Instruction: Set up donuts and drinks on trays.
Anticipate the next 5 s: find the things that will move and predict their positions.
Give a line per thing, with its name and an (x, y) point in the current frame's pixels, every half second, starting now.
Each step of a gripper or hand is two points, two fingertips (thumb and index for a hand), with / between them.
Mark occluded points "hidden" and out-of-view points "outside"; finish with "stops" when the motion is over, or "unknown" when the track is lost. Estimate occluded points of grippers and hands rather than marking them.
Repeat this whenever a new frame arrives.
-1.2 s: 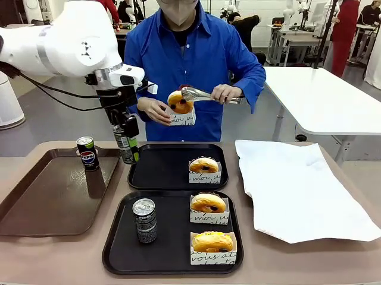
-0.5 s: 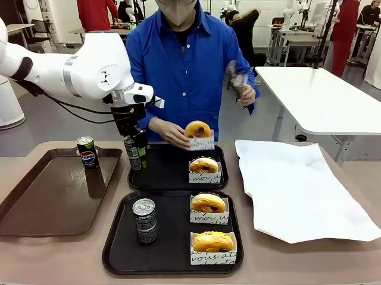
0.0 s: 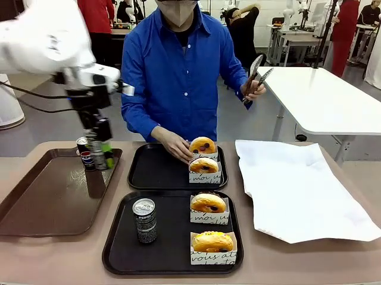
black Pepsi can: (100, 151) (112, 153) (132, 153) (152, 153) (160, 157) stops
metal tongs: (256, 78) (240, 77) (229, 75) (224, 76) (228, 81) (235, 87) (237, 89) stops
hand on the right: (246, 87)/(253, 91) (228, 89)/(236, 91) (217, 88)/(225, 91) (213, 89)/(220, 92) (218, 93)/(225, 97) (224, 96)/(231, 102) (225, 98)/(231, 105) stops
robot's left gripper: (104, 151)/(96, 144) (103, 155)/(96, 147) (139, 154)/(130, 147) (161, 155)/(151, 148) (167, 161)/(157, 154) (171, 159)/(157, 149) (155, 146)/(138, 135) (108, 147)/(88, 139) (77, 154)/(56, 147) (81, 154)/(60, 147) (53, 121)/(37, 131)

